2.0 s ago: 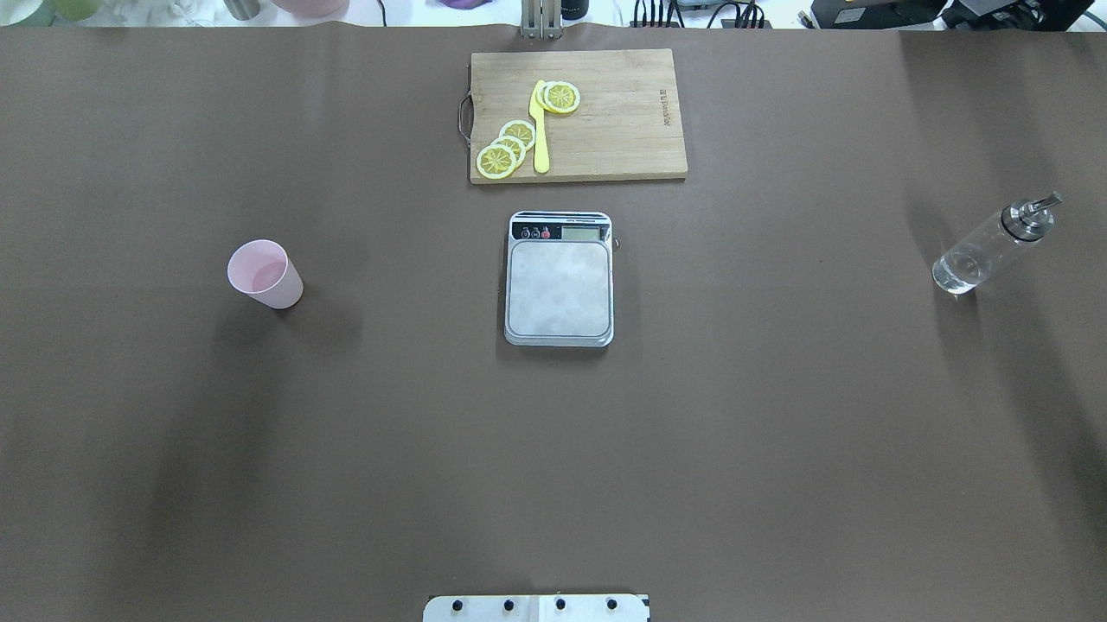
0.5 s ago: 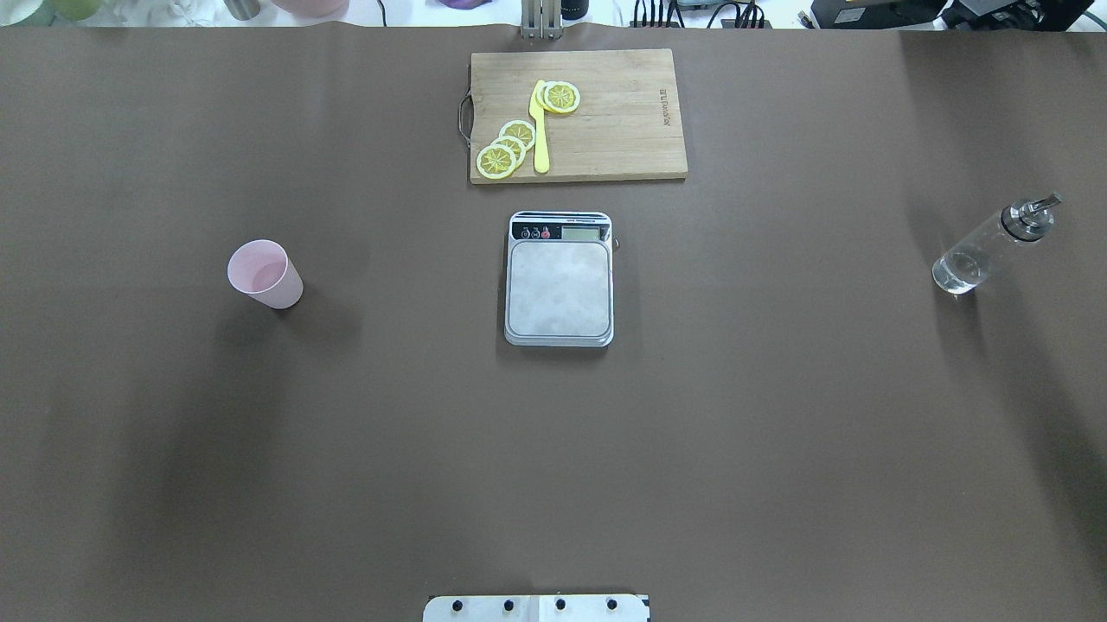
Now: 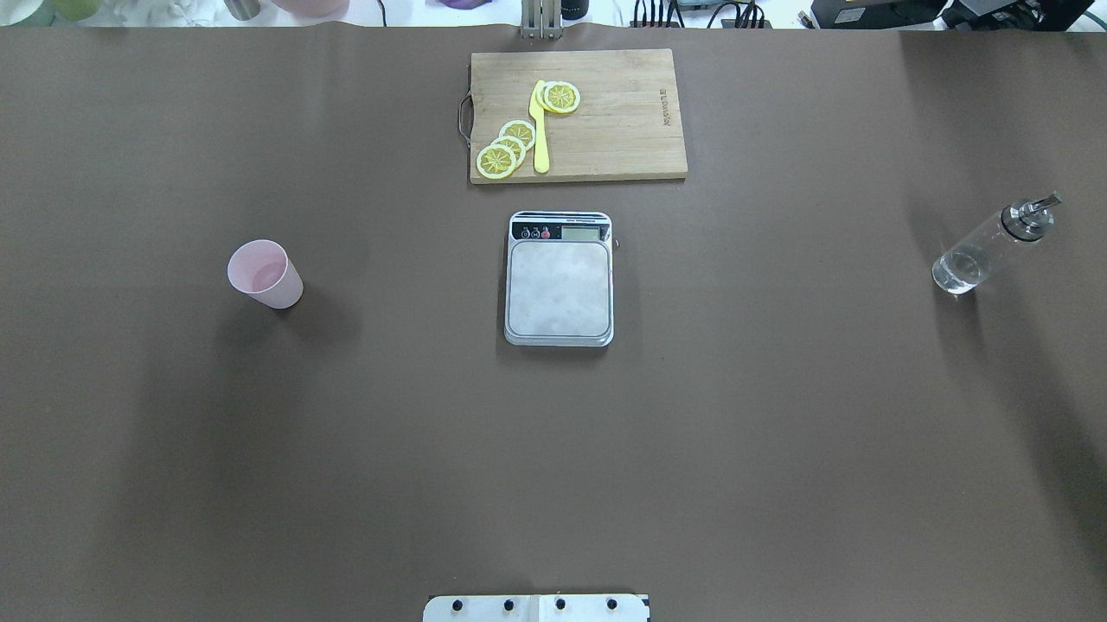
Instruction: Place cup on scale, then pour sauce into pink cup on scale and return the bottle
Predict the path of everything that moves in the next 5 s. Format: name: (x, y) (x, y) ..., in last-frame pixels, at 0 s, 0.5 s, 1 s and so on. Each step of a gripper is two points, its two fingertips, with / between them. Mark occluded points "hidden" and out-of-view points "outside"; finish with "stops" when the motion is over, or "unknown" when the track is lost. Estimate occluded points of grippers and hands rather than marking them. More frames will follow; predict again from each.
pink plastic cup: (265, 275) (265, 275) (265, 275) (265, 275) (265, 275) (267, 273) (293, 254) (346, 235) (420, 228) (473, 238) (527, 247)
robot's left gripper: outside outside (30, 140)/(100, 155) (167, 214)/(230, 226) (197, 241)/(234, 248) (207, 242)/(235, 248) (234, 237)/(235, 237) (297, 208)/(298, 208) (391, 219)/(393, 219) (457, 240)/(459, 240) (496, 255)/(498, 255)

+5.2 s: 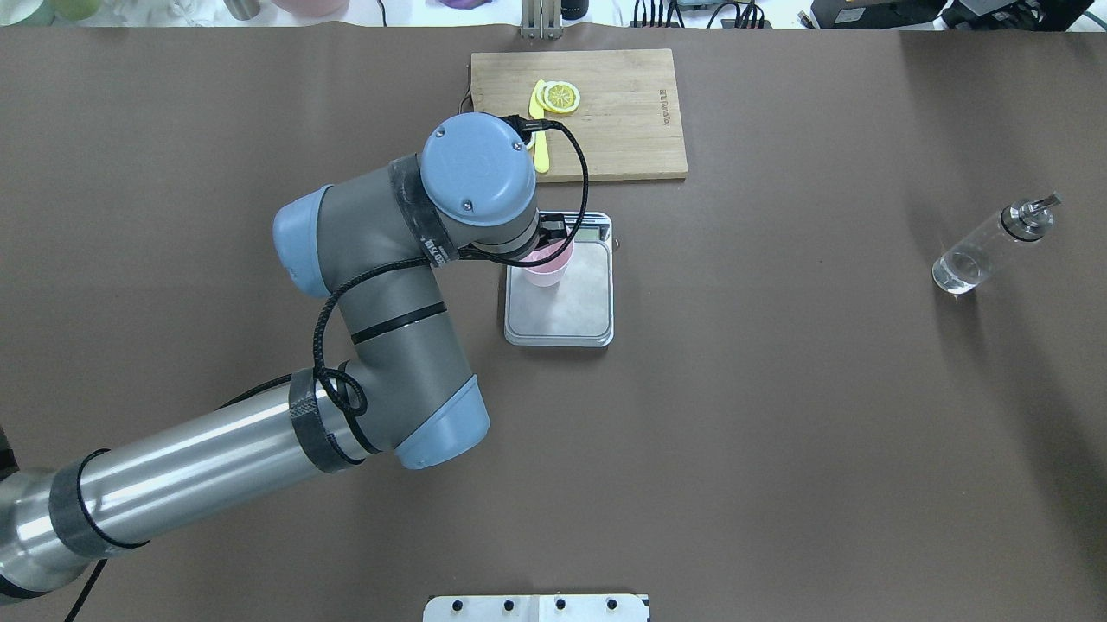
robot's left gripper: (508, 254)/(510, 254) (519, 254)/(520, 254) (520, 256)/(521, 256) (519, 259)/(520, 259) (519, 262)/(520, 262) (505, 261)/(539, 261) (442, 221)/(517, 225) (282, 165)/(363, 182) (85, 103)/(167, 138) outside outside
robot's right gripper: outside outside outside outside outside outside outside (1099, 254)/outside (1051, 281)/outside (1043, 311)/outside (1014, 302)/(1092, 299)

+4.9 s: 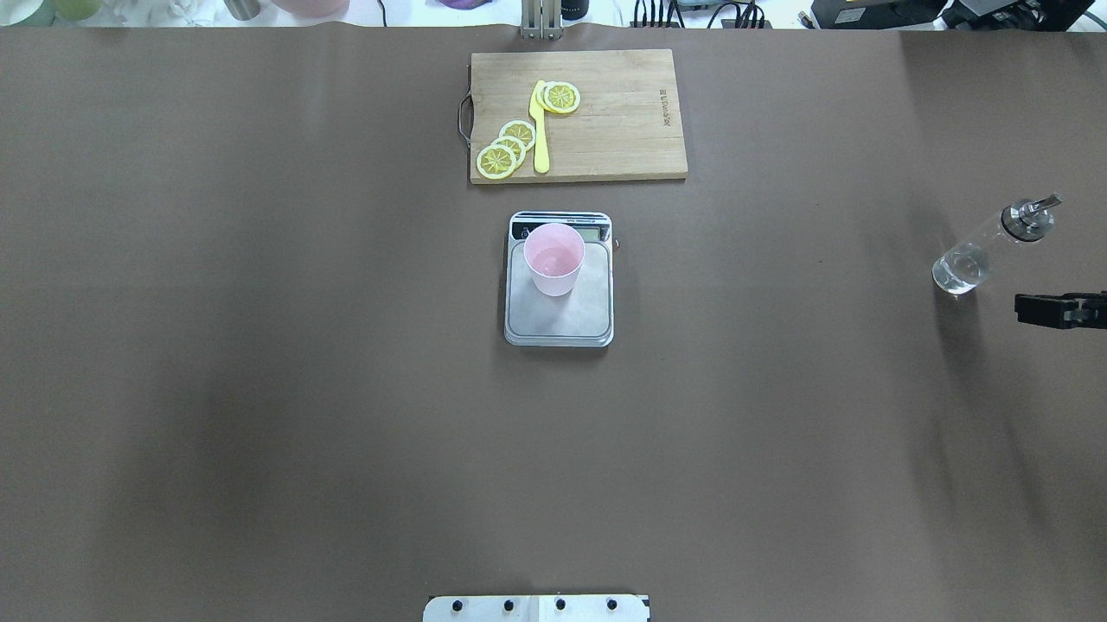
robot's right gripper: (1021, 303)/(1100, 301) (994, 293)/(1066, 292) (962, 282)/(1031, 283) (925, 272)/(989, 272) (931, 267)/(996, 267) (928, 260)/(993, 261) (929, 259)/(994, 260) (937, 257)/(993, 258) (940, 255)/(987, 256) stops

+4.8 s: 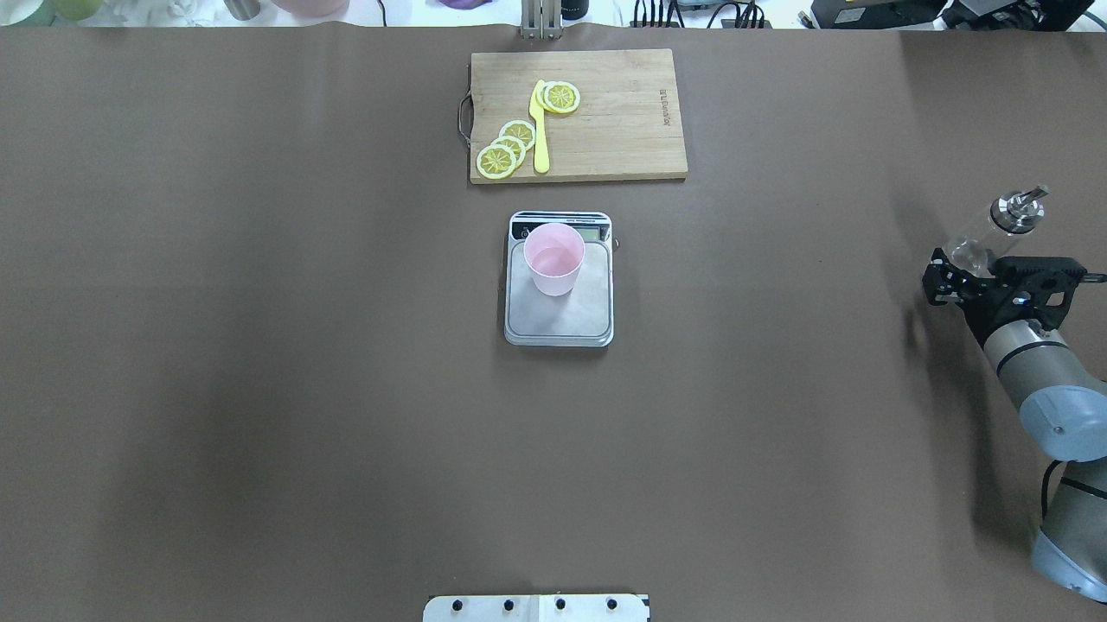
clear glass bottle with metal spout: (986, 238) (983, 235) (973, 230) (947, 222) (907, 211) (864, 207) (811, 208) (754, 216) (721, 217) (704, 211) (699, 212)
robot's right gripper: (938, 251)/(984, 252) (939, 244)/(986, 245) (926, 240)/(972, 240) (908, 234)/(956, 229) (869, 219)/(917, 209) (848, 216)/(897, 201) (807, 221)/(855, 201) (762, 231)/(804, 208) (745, 227)/(781, 201) (737, 220)/(768, 193) (735, 216)/(762, 188)

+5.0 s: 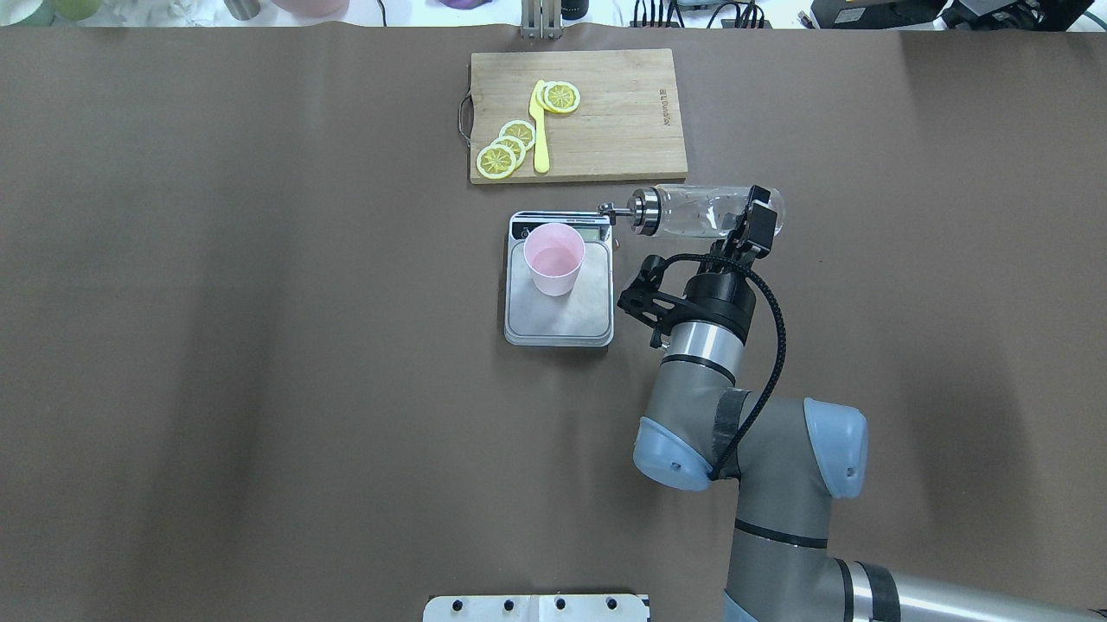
clear glass bottle with metal spout: (699, 213) (691, 216) (688, 216) (678, 211) (668, 206) (670, 197) (671, 192) (668, 185) (670, 183) stops
robot's right gripper: (734, 216)/(760, 189) (731, 220)/(750, 191) (734, 217)/(749, 187) (725, 210)/(737, 181) (713, 204)/(723, 175) (718, 193)/(726, 164) (720, 187)/(728, 158) (718, 180)/(725, 150) (721, 178)/(727, 149) (723, 177)/(730, 147) (723, 178)/(736, 150)

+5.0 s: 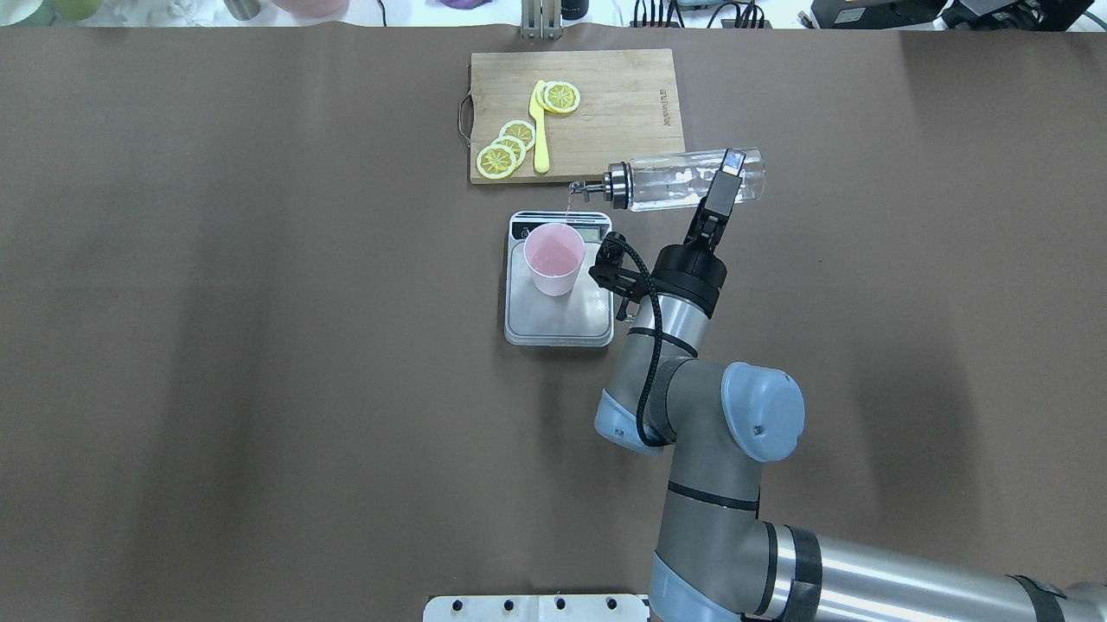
clear glass bottle with metal spout: (676, 181) (692, 185) (733, 179) (782, 166) (817, 183) (833, 189) (848, 208) (863, 227) (879, 238) (889, 244) (891, 244)
robot's right gripper: (723, 179)/(737, 151) (732, 193)/(756, 167) (770, 205)/(809, 178) (815, 204)/(863, 177) (824, 219)/(877, 196) (819, 223)/(873, 207) (805, 235)/(854, 223) (814, 244)/(857, 239) (833, 254)/(874, 250) (846, 256)/(888, 252) (849, 255)/(891, 251)

